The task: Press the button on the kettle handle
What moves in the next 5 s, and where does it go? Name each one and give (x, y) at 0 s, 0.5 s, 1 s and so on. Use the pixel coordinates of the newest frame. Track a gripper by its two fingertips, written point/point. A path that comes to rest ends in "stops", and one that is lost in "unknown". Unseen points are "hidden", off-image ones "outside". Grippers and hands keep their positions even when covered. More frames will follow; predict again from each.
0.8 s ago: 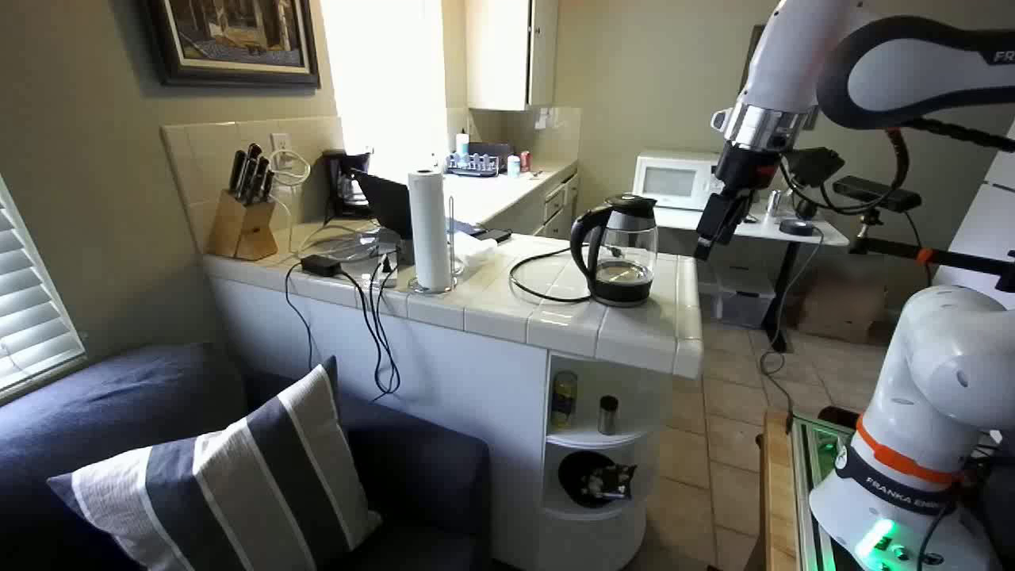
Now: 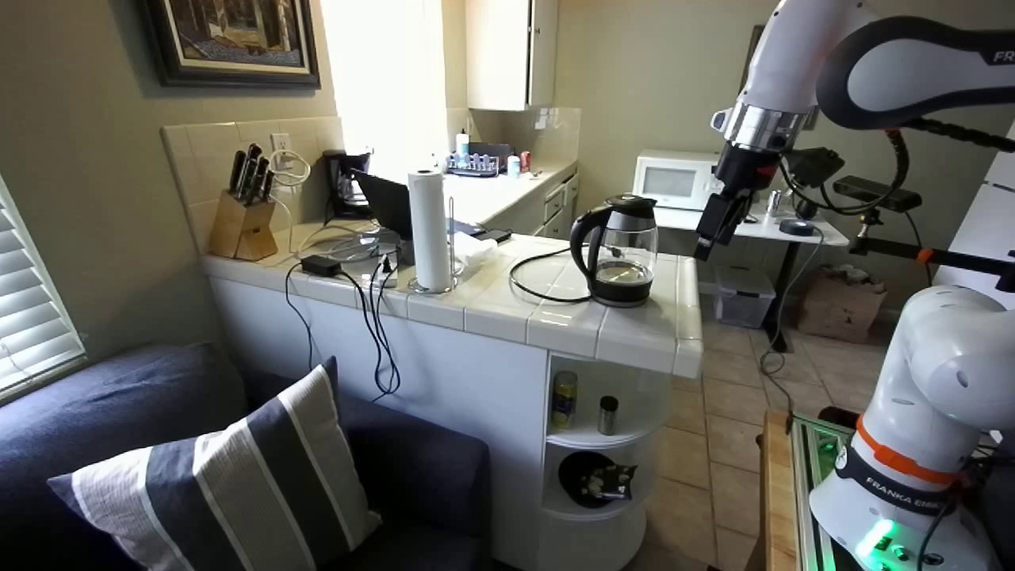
gripper: (720, 244)/(701, 258) (720, 244)/(701, 258) (720, 244)/(701, 258) (712, 239)/(688, 255) (671, 226)/(631, 241) (624, 199)/(596, 210) (582, 204)/(580, 206) (577, 192)/(576, 193) (586, 185)/(585, 185) (587, 187)/(587, 188) (589, 201)/(589, 201)

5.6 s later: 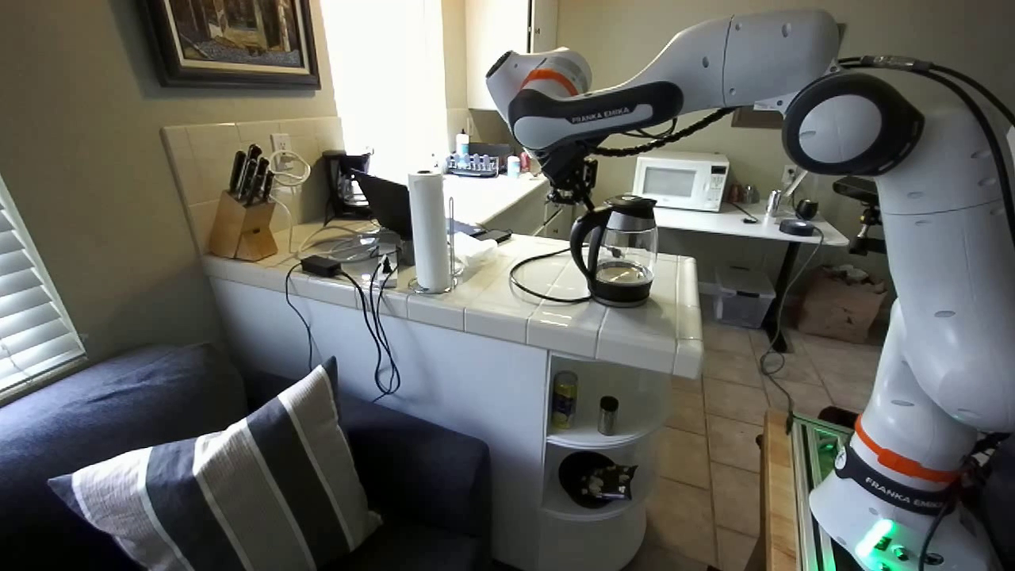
gripper: (592, 207)/(591, 208) (592, 208)/(592, 208) (592, 207)/(592, 208) (592, 207)/(591, 208) (583, 209)/(582, 209) (581, 214)/(581, 214) (577, 220)/(577, 220) (577, 221)/(577, 222) (579, 211)/(579, 211) (618, 181)/(604, 190) (657, 168)/(630, 176)

